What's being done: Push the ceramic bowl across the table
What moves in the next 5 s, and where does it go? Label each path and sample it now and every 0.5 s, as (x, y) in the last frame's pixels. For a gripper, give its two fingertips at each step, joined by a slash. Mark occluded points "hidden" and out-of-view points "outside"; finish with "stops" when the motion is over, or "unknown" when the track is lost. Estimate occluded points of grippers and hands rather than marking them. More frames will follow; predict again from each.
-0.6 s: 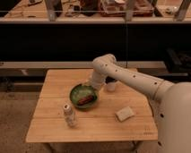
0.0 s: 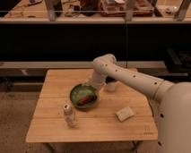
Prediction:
green ceramic bowl: (84, 96) (84, 96) (84, 96) (84, 96) (84, 96) (84, 96) (84, 96) (84, 96) (84, 96) (84, 96) (77, 95)
brown snack bar: (85, 100) (85, 100) (85, 100) (85, 100) (85, 100) (85, 100) (85, 100) (85, 100) (85, 100) (85, 100) (79, 99)
robot's right gripper: (97, 98)/(83, 86) (97, 98)/(83, 86) (97, 98)/(83, 86) (98, 97)/(84, 85) (106, 96)/(96, 87) (107, 97)/(100, 90) (108, 102)/(101, 95) (108, 113)/(101, 105) (107, 107)/(106, 106) (103, 104)/(102, 103) (98, 99)/(97, 98)

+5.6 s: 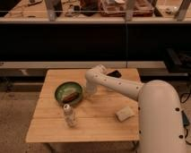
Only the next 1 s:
green ceramic bowl: (69, 94) (61, 93) (53, 91)
brown snack bar: (70, 98) (62, 96) (54, 94)
robot's right gripper: (85, 96)/(84, 96) (76, 96)/(75, 96) (67, 95)/(67, 94)

